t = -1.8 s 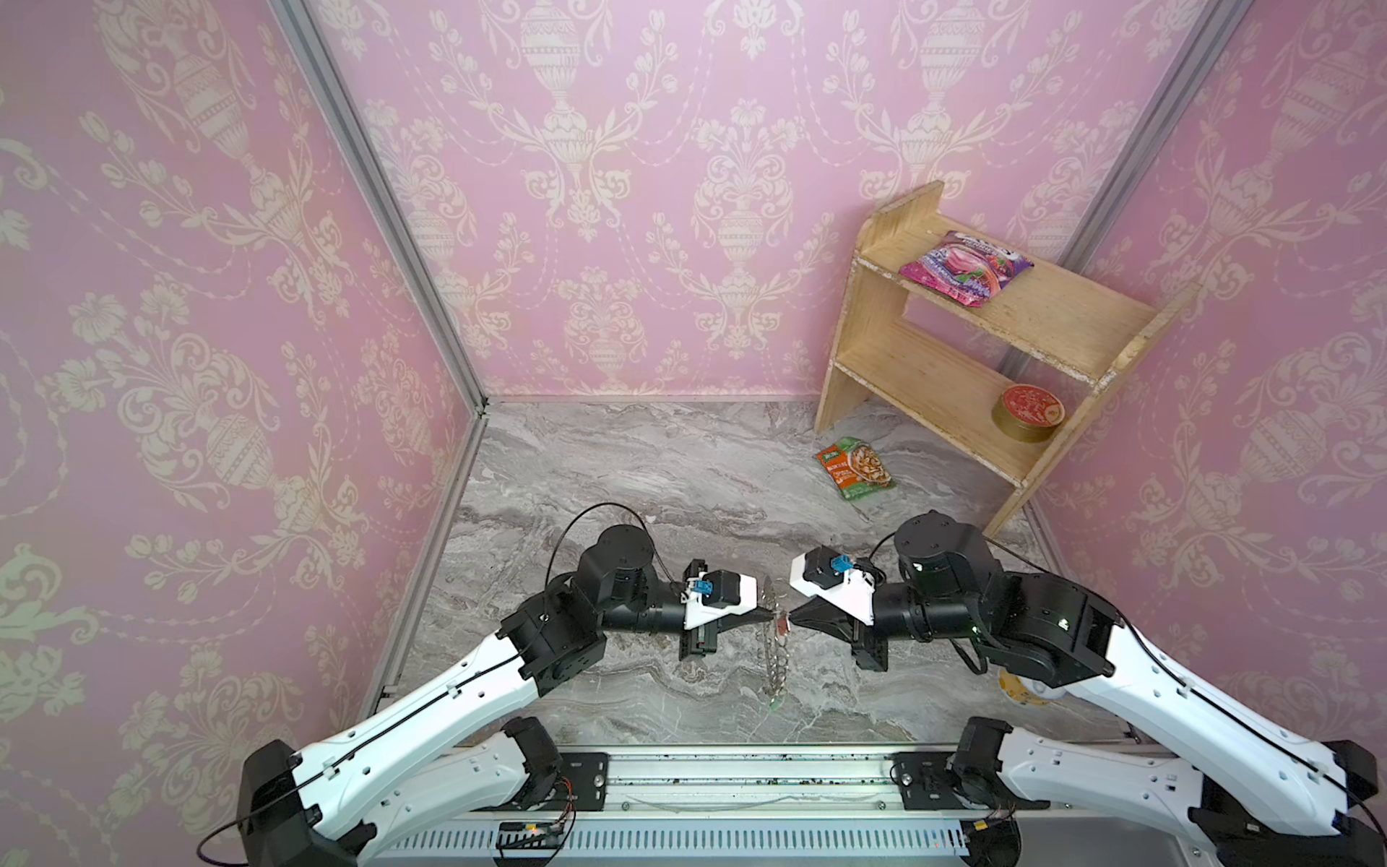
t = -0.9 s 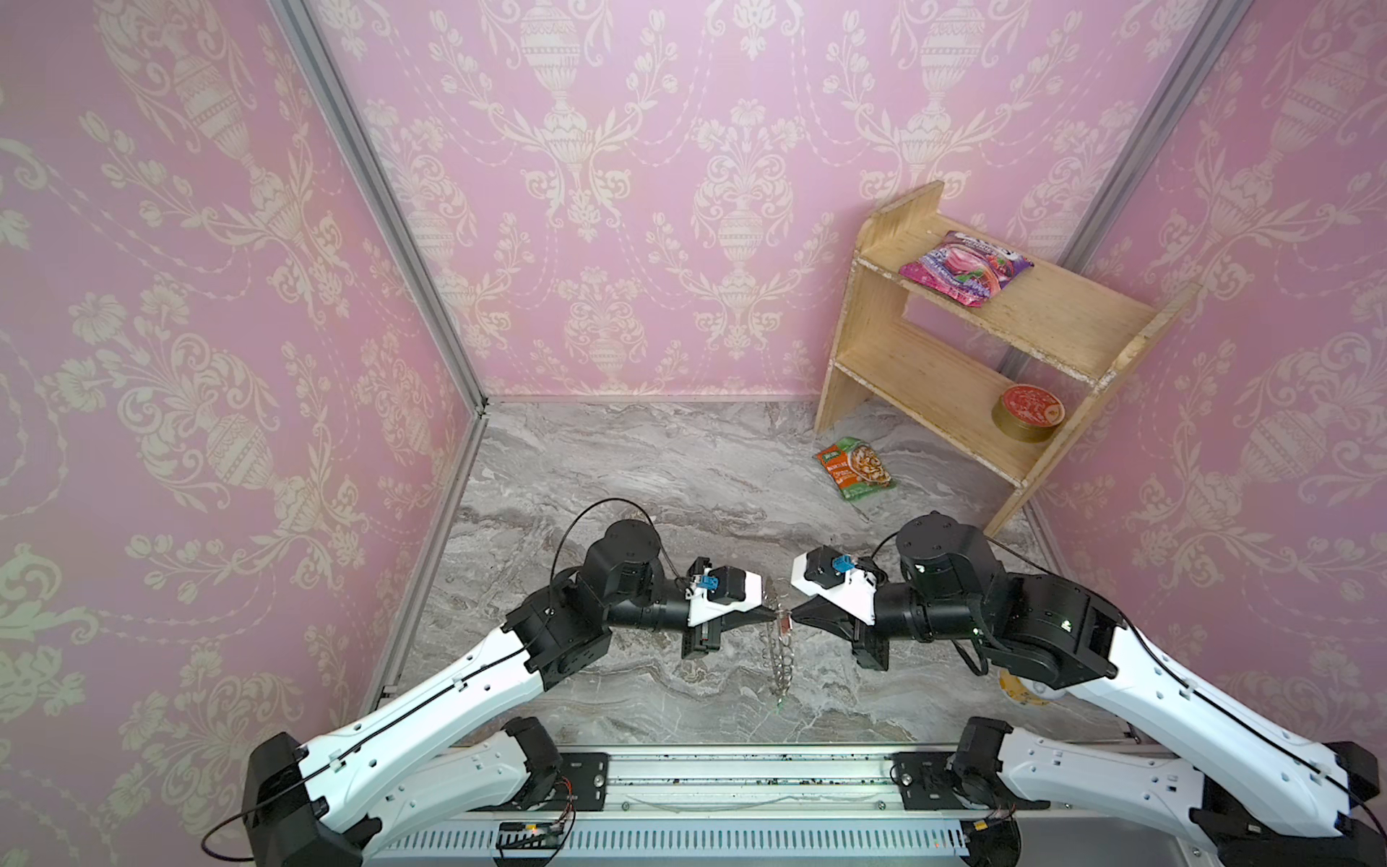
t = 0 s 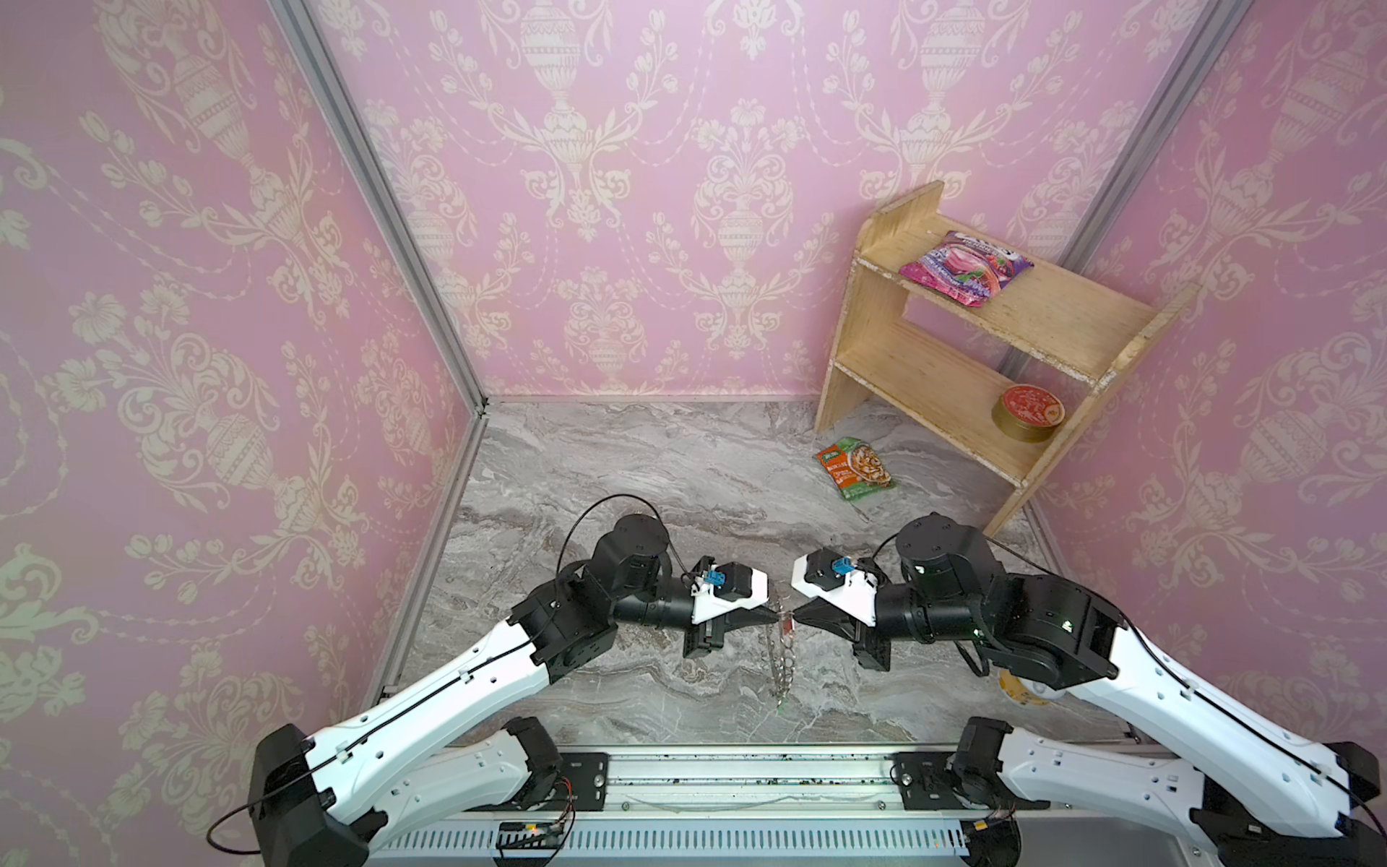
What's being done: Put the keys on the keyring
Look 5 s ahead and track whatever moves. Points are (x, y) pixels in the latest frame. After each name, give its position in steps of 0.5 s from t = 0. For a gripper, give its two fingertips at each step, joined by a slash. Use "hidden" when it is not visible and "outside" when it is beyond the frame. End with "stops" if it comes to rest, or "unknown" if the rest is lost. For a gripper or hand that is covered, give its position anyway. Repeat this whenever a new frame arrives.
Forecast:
green-headed key: (782, 702) (784, 701) (784, 700) (784, 701) (778, 702) (762, 699) (746, 695) (747, 692) (770, 682) stops
robot's right gripper: (795, 614)/(795, 614) (795, 615)/(795, 615) (795, 615)/(795, 615) (798, 615)/(798, 615) (797, 615)/(797, 615) (787, 604)/(787, 604) (803, 606)/(803, 606) (797, 610)/(797, 610) (815, 588)/(815, 588) (801, 595)/(801, 595) (796, 601)/(796, 601)

